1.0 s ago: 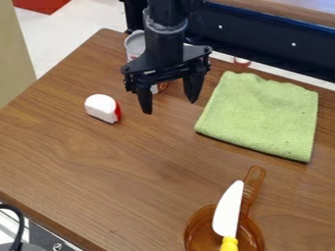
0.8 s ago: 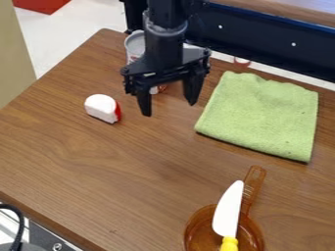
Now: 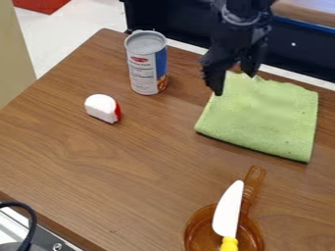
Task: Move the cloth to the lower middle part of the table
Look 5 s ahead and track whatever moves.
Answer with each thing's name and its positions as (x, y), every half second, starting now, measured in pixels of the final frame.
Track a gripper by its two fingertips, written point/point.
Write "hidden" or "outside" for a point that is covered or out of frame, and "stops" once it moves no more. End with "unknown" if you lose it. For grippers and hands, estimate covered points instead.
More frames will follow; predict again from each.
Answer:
green cloth: (261, 115) (261, 115) (261, 115) (261, 115) (261, 115) (255, 121) (242, 131) (232, 136) (217, 141) (200, 146) (184, 151)
black robot gripper: (219, 95)/(252, 77) (235, 100)/(272, 93) (244, 104)/(276, 105) (258, 107)/(269, 108) (260, 110)/(266, 111) (253, 118)/(258, 118) (240, 128)/(245, 129) (229, 132)/(235, 133) (215, 137)/(221, 138) (197, 143)/(203, 145) (182, 148)/(188, 150)

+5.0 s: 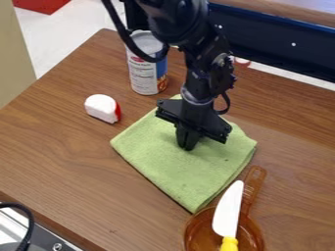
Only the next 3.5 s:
green cloth: (184, 151) (175, 153) (162, 166) (149, 179) (138, 186) (123, 193) (123, 193) (126, 192)
black robot gripper: (182, 148)/(188, 150) (172, 150)/(178, 152) (161, 162)/(167, 164) (149, 174)/(155, 176) (138, 182)/(145, 184) (124, 189)/(131, 191) (124, 187)/(132, 188) (128, 178)/(136, 179)

